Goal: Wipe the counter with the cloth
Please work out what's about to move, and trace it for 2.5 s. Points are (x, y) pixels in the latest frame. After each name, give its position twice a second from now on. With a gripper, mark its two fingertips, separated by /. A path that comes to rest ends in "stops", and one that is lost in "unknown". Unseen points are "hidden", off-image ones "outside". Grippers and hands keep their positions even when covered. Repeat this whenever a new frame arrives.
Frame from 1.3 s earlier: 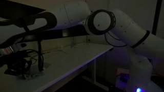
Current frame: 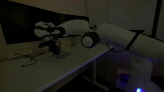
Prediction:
gray cloth: (63, 55) (67, 52) (72, 50) (75, 49) stops
gripper: (58, 54)/(58, 54) (65, 50)/(65, 51) (71, 47)/(71, 47) (75, 46)/(74, 46) (75, 46)/(75, 46) (75, 44)/(74, 44)

